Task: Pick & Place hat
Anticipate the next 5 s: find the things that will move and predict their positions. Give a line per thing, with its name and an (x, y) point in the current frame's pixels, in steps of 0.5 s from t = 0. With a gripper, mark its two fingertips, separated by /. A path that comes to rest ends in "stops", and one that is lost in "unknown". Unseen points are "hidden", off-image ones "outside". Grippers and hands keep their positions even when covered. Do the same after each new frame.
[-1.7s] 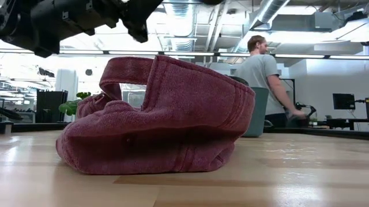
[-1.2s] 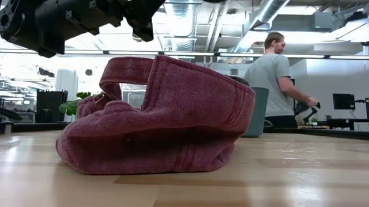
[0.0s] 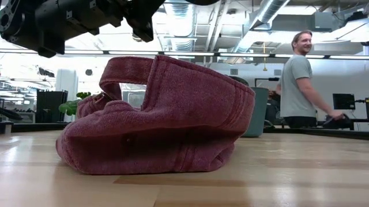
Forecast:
dark green baseball cap: (202, 1) (202, 4) (194, 8) (181, 13) hidden hidden hidden hidden hidden (159, 1) (153, 1)
robot's left gripper: outside outside (152, 21)/(151, 21) (151, 17)/(150, 17) outside outside outside outside outside outside outside

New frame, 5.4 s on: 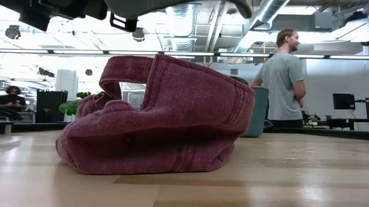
dark green baseball cap: (167, 2) (167, 3) (173, 5) (176, 9) (176, 13) (178, 14) (178, 14) (178, 14) (178, 14) (185, 15) (192, 16)

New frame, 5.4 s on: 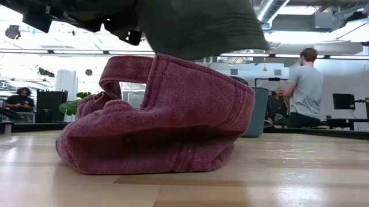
dark green baseball cap: (197, 17) (226, 21) (241, 6) (239, 25) (235, 47) (232, 70) (230, 73) (228, 85) (227, 90) stops
robot's left gripper: (154, 12)/(141, 2) (164, 27)/(151, 14) outside outside outside outside outside outside outside stops
robot's right gripper: outside outside outside outside (225, 26)/(225, 26) (224, 48)/(224, 48) (220, 47)/(220, 47) (213, 66)/(213, 66) (223, 71)/(223, 71) (225, 69)/(227, 70) (233, 42)/(235, 47)

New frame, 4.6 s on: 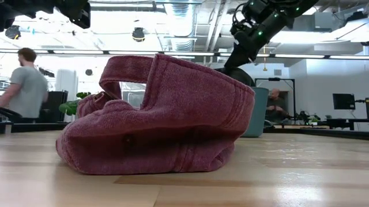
maroon baseball cap: (160, 120) (160, 120) (160, 120) (160, 120) (148, 105) (136, 89) (150, 26) (186, 5) (163, 2) (125, 4) (109, 2)
robot's right gripper: (225, 66)/(227, 68) (235, 35)/(238, 40) outside/(234, 16) (245, 48)/(231, 53) (237, 119)/(221, 109) (219, 113)/(218, 113) (203, 22)/(202, 22) outside outside outside outside

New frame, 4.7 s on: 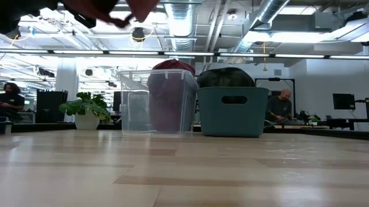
maroon baseball cap: (110, 5) (111, 2) (123, 5) (136, 6) hidden hidden hidden hidden hidden (163, 5) (173, 7)
robot's left gripper: outside outside outside outside outside (193, 2)/outside outside outside outside outside outside

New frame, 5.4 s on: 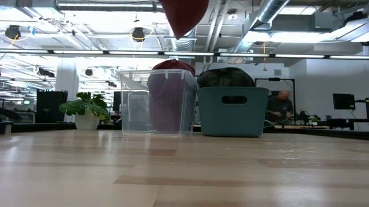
maroon baseball cap: (182, 9) (181, 9) (180, 10) (181, 10) (179, 10) (173, 12) (179, 10) (179, 9) (184, 10) (186, 8) (189, 5)

